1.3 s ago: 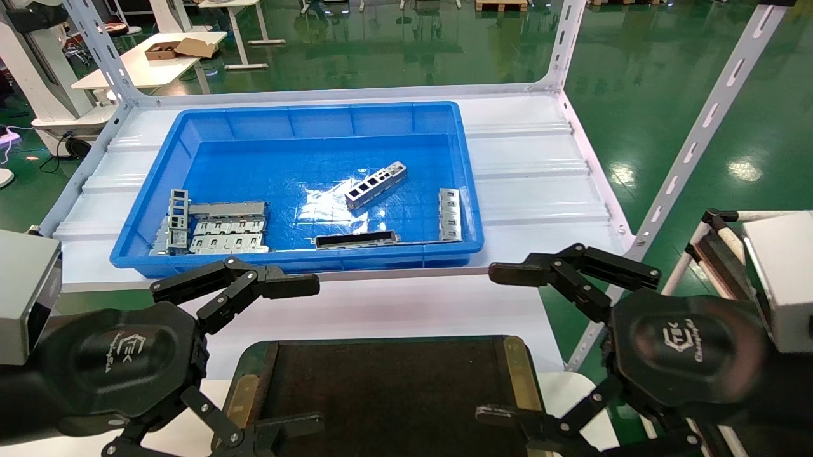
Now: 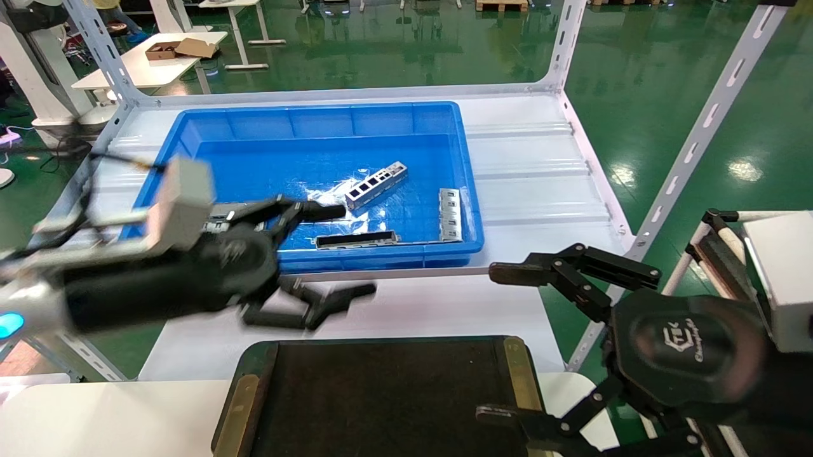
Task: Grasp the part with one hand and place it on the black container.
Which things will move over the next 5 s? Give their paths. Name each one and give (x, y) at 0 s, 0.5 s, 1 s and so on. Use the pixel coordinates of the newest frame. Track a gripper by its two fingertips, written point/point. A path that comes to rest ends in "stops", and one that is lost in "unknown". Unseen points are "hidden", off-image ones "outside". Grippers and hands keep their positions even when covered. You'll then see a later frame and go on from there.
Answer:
perforated metal bracket: (376, 185) (376, 185) (376, 185) (383, 172) (390, 159) (398, 146) (448, 286) (481, 405) (440, 421) (409, 399) (414, 400)
robot's left gripper: (353, 263)/(330, 203) (378, 191)/(346, 160) (382, 196)/(348, 171) (379, 200)/(350, 180) (374, 198)/(358, 188) (392, 157)/(384, 152) (430, 206)/(424, 196) (452, 413)/(447, 398) (428, 427)/(420, 423) (407, 415)/(398, 416) (408, 419)/(399, 420)
robot's right gripper: (516, 393)/(517, 285) (516, 393)/(517, 285) (515, 393)/(517, 285) (507, 381)/(510, 292) (497, 356)/(499, 310) (494, 337)/(494, 325) stops

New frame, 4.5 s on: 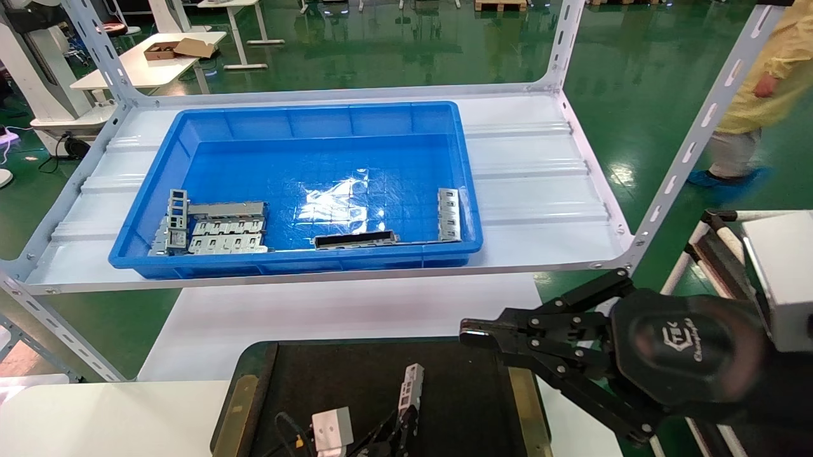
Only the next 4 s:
perforated metal bracket: (409, 399) (414, 400) (413, 404) (417, 411) stops
robot's left gripper: (407, 415)/(398, 416) (408, 419)/(399, 420) (407, 425)/(398, 426) (411, 406)/(397, 407) (426, 404)/(397, 394) outside/(403, 416) outside/(400, 437) outside/(394, 406) outside/(400, 372)
robot's right gripper: (494, 334)/(494, 329) (494, 334)/(494, 329) (494, 334)/(494, 329) (494, 342)/(495, 321) (500, 366)/(503, 302) (511, 387)/(513, 288) (516, 393)/(517, 285) stops

